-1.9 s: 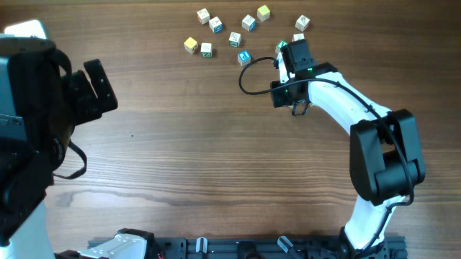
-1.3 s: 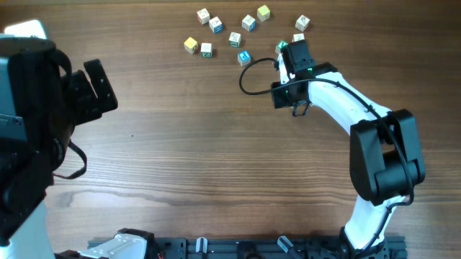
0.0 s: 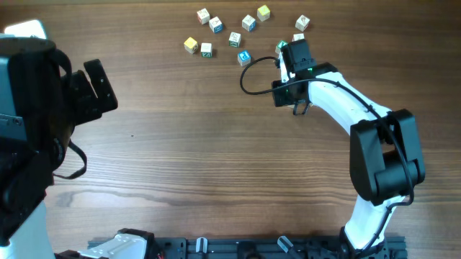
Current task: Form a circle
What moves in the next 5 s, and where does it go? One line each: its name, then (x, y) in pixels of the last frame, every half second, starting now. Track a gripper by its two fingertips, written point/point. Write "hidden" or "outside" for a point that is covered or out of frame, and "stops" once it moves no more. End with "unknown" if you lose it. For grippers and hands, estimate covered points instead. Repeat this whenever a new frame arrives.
robot's right gripper: (283, 96)/(283, 96) (283, 97)/(284, 97) (284, 98)/(284, 98) (280, 91)/(280, 91) (304, 71)/(304, 71) (317, 78)/(317, 79) (316, 83)/(317, 83) (308, 61)/(315, 63) (278, 32)/(300, 39) (225, 29)/(245, 33) (222, 34)/(243, 38)

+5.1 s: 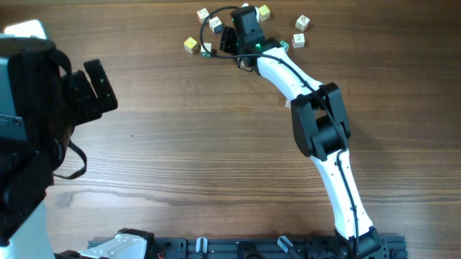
white block with green letters: hidden hidden hidden (369, 66) (345, 95) (320, 123) (319, 120) (318, 122) (318, 122) (316, 121) (314, 120)
robot's right gripper: (224, 36)/(242, 39) (230, 37)/(239, 38) (247, 27)/(255, 28) (359, 35)/(371, 40) (336, 108)/(346, 112) (318, 117)/(326, 120) (317, 113)/(326, 116) (316, 117)/(329, 122) (316, 118)/(329, 123) (314, 119)/(321, 121) (310, 117)/(325, 121)

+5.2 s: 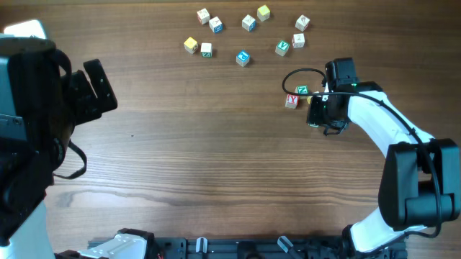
robot's right gripper: (310, 118)/(324, 121) (312, 116)/(321, 118) (312, 112)/(320, 114) (310, 111)/(321, 114) (309, 111)/(323, 115) (309, 129)/(320, 133) (313, 123)/(313, 123) (316, 123)/(316, 123) (314, 121)/(315, 121) (312, 123)/(313, 123) (311, 128)/(311, 128)

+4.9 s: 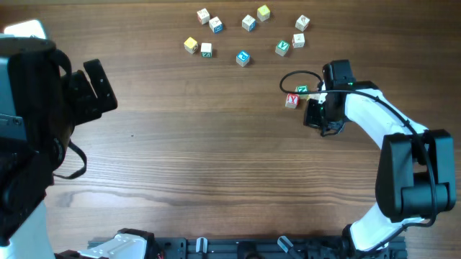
robot's right gripper: (311, 124)/(312, 124) (325, 117)/(326, 117) (335, 114)/(336, 114) (327, 119)/(327, 119) (322, 120)/(323, 120) (320, 120)/(321, 120) (320, 121)/(320, 121) (318, 127)/(318, 128) (309, 101)/(310, 101) stops

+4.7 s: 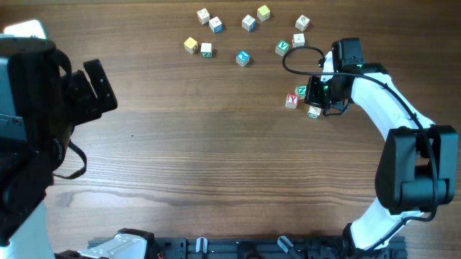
robot's right gripper: (308, 100)/(308, 100) (307, 101)/(307, 101) (307, 101)/(308, 101) (308, 102)/(308, 102) (310, 103)/(311, 103) (305, 99)/(305, 99) (292, 71)/(299, 73) (265, 44)/(285, 46) (240, 21)/(260, 23) (204, 25)/(226, 20) (209, 29)/(225, 25)

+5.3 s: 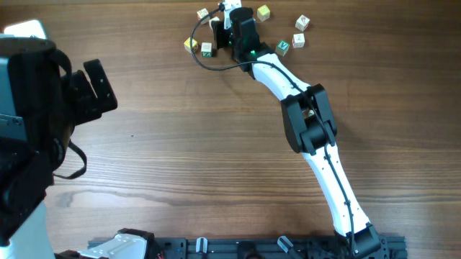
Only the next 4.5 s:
white block with blue letters: (216, 24) (216, 24) (216, 24) (217, 24) hidden hidden (269, 98) (279, 123) (295, 117) (295, 124)
robot's right gripper: (212, 23)/(221, 20) (210, 22)/(223, 18) (208, 26)/(220, 22) (213, 25)/(220, 22) (220, 0)/outside (263, 18)/(274, 14) (265, 100)/(273, 97) (274, 121)/(282, 118) (292, 115)/(300, 112) (290, 120)/(299, 118)

